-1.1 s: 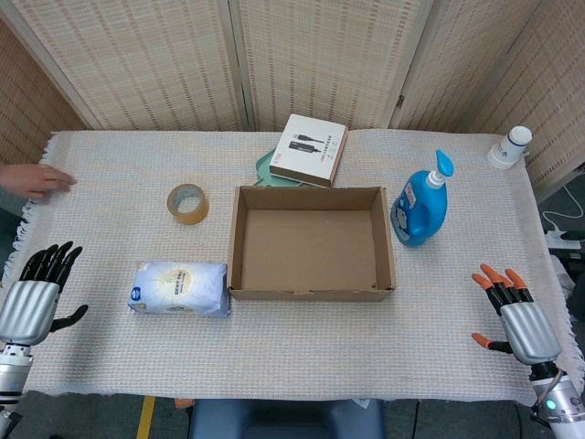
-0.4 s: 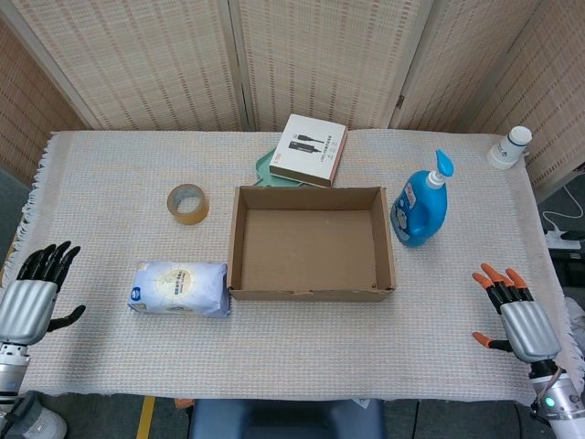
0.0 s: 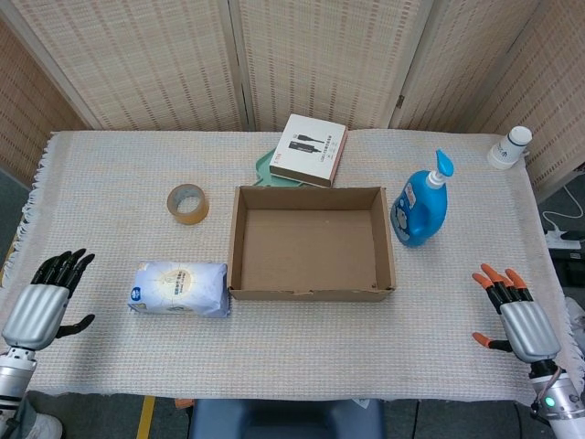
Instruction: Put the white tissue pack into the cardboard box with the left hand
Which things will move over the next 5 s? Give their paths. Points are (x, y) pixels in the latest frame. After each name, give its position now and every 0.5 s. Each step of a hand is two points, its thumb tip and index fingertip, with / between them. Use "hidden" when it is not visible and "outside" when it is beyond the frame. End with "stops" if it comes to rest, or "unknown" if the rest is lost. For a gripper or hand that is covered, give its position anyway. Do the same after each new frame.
white tissue pack: (179, 288) (179, 288) (179, 288) (179, 288) (179, 288) (178, 288) (174, 288) (155, 249) (188, 223) (251, 213) (301, 226)
left robot hand: (93, 316)/(94, 255) (129, 315)/(134, 254) (168, 318)/(182, 260) (182, 316)/(197, 260) (183, 312)/(200, 259) (178, 310)/(194, 260) (170, 310)/(183, 264) (153, 273)/(165, 224) (184, 250)/(200, 197) (243, 240)/(264, 186) (292, 250)/(316, 200)
right robot hand: (473, 334)/(473, 274) (474, 334)/(474, 275) (475, 333)/(476, 273) (478, 331)/(480, 271) (479, 330)/(482, 270) (480, 330)/(483, 270) (480, 330)/(483, 271) (480, 331)/(483, 270) (481, 331)/(484, 270) (482, 330)/(486, 269) (486, 329)/(491, 267)

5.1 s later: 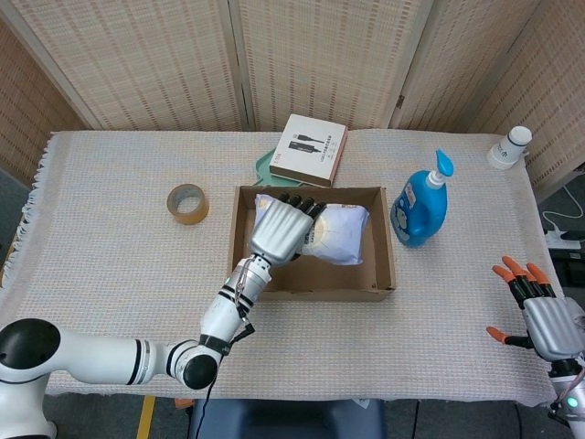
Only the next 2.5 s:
white tissue pack: (310, 230) (319, 233) (311, 251) stops
left robot hand: (301, 253)/(325, 204) (309, 256)/(333, 207) (292, 240)/(314, 183) (219, 230)/(231, 172) (115, 269)/(113, 212) (73, 295)/(65, 241)
right robot hand: (487, 328)/(493, 267) (487, 328)/(493, 267) (484, 330)/(490, 269) (480, 333)/(483, 272) (475, 337)/(476, 276) (472, 340)/(472, 280)

